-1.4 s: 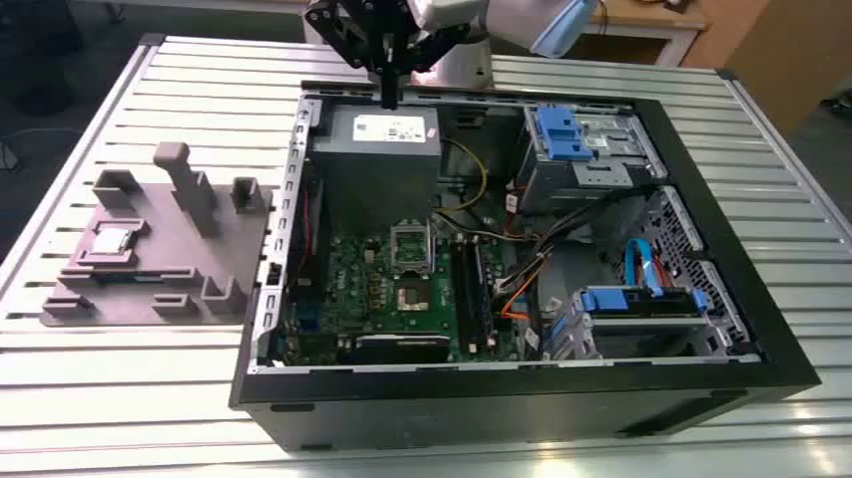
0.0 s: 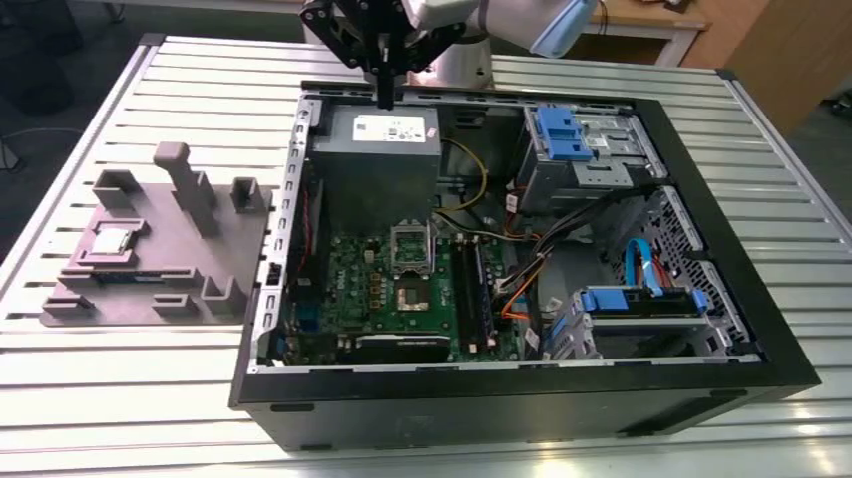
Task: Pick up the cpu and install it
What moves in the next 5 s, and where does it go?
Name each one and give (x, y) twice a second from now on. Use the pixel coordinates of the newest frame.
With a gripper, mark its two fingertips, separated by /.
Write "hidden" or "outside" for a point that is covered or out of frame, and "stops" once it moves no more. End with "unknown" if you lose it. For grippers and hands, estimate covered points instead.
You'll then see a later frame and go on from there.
gripper: (390, 103)/(390, 103) (385, 103)/(385, 103) (381, 103)/(381, 103) (379, 103)/(379, 103) (379, 103)/(379, 103) (378, 103)/(378, 103) (377, 103)/(377, 103) stops

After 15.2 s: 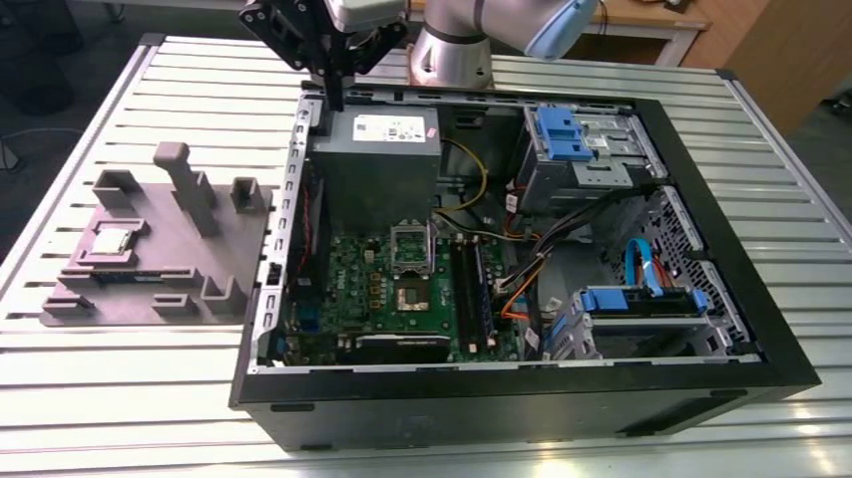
gripper: (343, 104)/(342, 104) (341, 105)/(340, 104) (338, 105)/(338, 105) (337, 105)/(337, 105) (335, 105)/(335, 105) (334, 105)/(334, 105) (333, 105)/(332, 105) (330, 105)/(330, 105) (328, 105)/(328, 105) stops

